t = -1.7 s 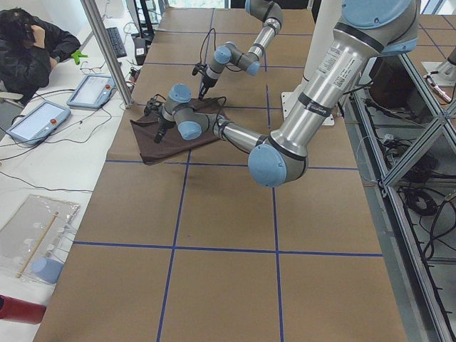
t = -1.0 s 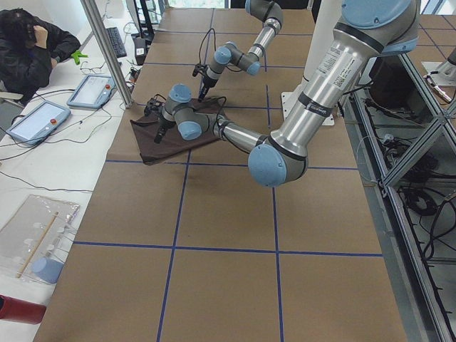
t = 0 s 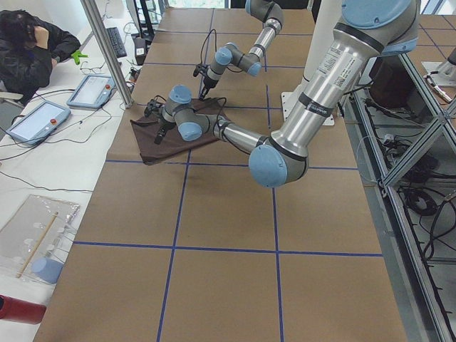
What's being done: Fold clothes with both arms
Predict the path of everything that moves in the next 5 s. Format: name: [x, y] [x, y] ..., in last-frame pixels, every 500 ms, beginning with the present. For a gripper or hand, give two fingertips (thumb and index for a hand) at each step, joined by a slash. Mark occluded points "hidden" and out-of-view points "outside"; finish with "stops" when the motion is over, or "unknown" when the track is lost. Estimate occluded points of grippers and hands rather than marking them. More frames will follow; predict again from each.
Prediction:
dark brown shirt: [180, 129] [189, 123] [198, 117] [208, 110] stops
person's hand: [38, 31]/[35, 28] [39, 31]/[36, 28] [41, 32]/[37, 28] [43, 32]/[38, 28] [46, 36]/[42, 33] [49, 39]/[45, 39] [51, 41]/[46, 42] stops
robot's left gripper: [157, 143]/[164, 130] [157, 143]/[164, 129] [158, 141]/[165, 127] [160, 139]/[167, 125] [172, 141]/[178, 126] [188, 143]/[192, 127] stops
robot's right gripper: [201, 100]/[201, 99] [202, 97]/[202, 96] [224, 89]/[224, 89] [238, 89]/[238, 88] [243, 87]/[243, 81] [247, 93]/[244, 83] [251, 98]/[247, 88] [251, 97]/[248, 91] [249, 94]/[249, 94] [248, 93]/[248, 92] [249, 88]/[249, 87]

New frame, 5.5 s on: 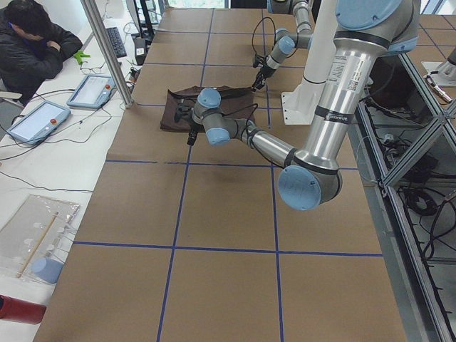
robot's left gripper: [189, 143]/[193, 127] [189, 143]/[194, 127] [189, 143]/[194, 127] [189, 143]/[194, 127] [190, 143]/[194, 127] [190, 143]/[194, 127] [190, 143]/[195, 127] [202, 134]/[206, 118] [229, 128]/[229, 112] [248, 127]/[246, 121] [251, 129]/[249, 122]
robot's right gripper: [253, 91]/[253, 87] [251, 90]/[251, 85] [241, 88]/[239, 79] [238, 93]/[235, 82] [238, 93]/[236, 81] [237, 90]/[234, 78] [230, 82]/[228, 69] [226, 83]/[225, 74] stops

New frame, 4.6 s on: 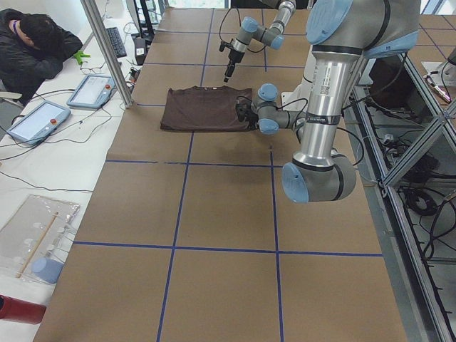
robot's right gripper: [225, 82]/[226, 76] [225, 82]/[226, 76] [225, 82]/[226, 76] [225, 82]/[226, 76] [225, 82]/[226, 76] [225, 82]/[227, 76] [234, 87]/[238, 82] [242, 93]/[246, 87] stops

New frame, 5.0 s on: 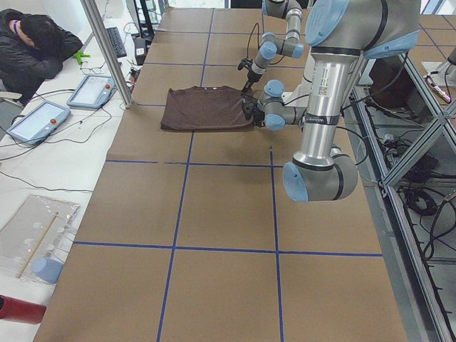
dark brown shirt: [208, 110] [208, 110] [208, 110] [208, 109] [209, 109] [212, 108] [224, 104] [226, 104] [222, 107] [218, 109] [216, 109]
robot's left gripper: [254, 124]/[253, 123] [254, 123]/[254, 123] [254, 122]/[254, 122] [254, 122]/[254, 122] [254, 122]/[254, 122] [256, 115]/[256, 115] [264, 97]/[264, 96] [268, 93]/[268, 93] [248, 95]/[248, 95] [224, 101]/[224, 101] [212, 110]/[212, 110]
robot's right gripper: [243, 96]/[246, 91] [242, 96]/[245, 92] [241, 97]/[245, 92] [242, 96]/[245, 92] [243, 94]/[243, 94] [243, 92]/[243, 91] [253, 78]/[253, 77] [254, 75]/[254, 74] [241, 76]/[241, 76] [228, 78]/[228, 78] [216, 87]/[216, 86]

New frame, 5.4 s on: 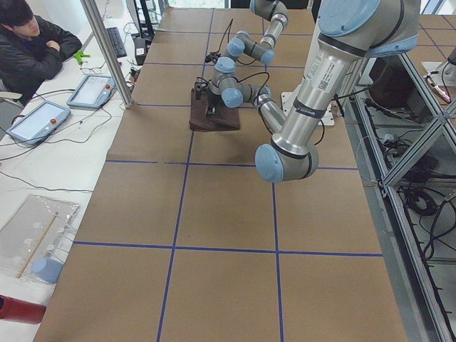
robot's left gripper: [208, 115]/[208, 115] [208, 116]/[208, 115] [203, 117]/[203, 110] [200, 119]/[202, 105] [200, 119]/[202, 106] [200, 120]/[202, 106] [201, 122]/[204, 109] [200, 127]/[201, 114] [198, 135]/[199, 123] [185, 142]/[186, 130] [176, 139]/[179, 127]
robot's right gripper: [211, 89]/[211, 88] [209, 89]/[210, 88] [209, 92]/[213, 85] [218, 99]/[220, 89] [213, 99]/[215, 88] [196, 90]/[199, 79] [180, 80]/[184, 69] [182, 78]/[186, 69] stops

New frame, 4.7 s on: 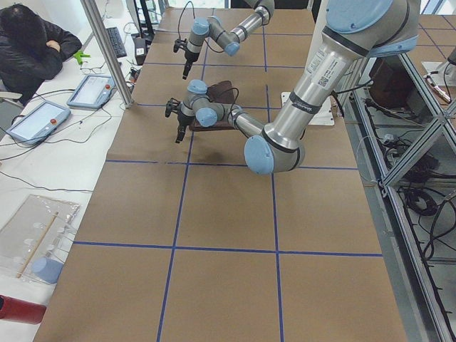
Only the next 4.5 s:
person's hand: [51, 42]/[46, 44] [52, 42]/[48, 44] [53, 42]/[49, 44] [54, 42]/[50, 44] [54, 42]/[51, 44] [55, 42]/[52, 44] [55, 42]/[53, 44] stops
robot's left gripper: [178, 143]/[180, 131] [180, 133]/[183, 121] [190, 129]/[196, 116] [179, 160]/[192, 146] [182, 204]/[193, 184] [207, 247]/[212, 223] [224, 248]/[227, 222] [222, 244]/[226, 219] [218, 252]/[222, 226] [218, 252]/[222, 227]
robot's right gripper: [184, 79]/[188, 70] [188, 78]/[191, 69] [201, 54]/[201, 46] [212, 23]/[209, 16] [231, 11]/[230, 4] [234, 6]/outside stops

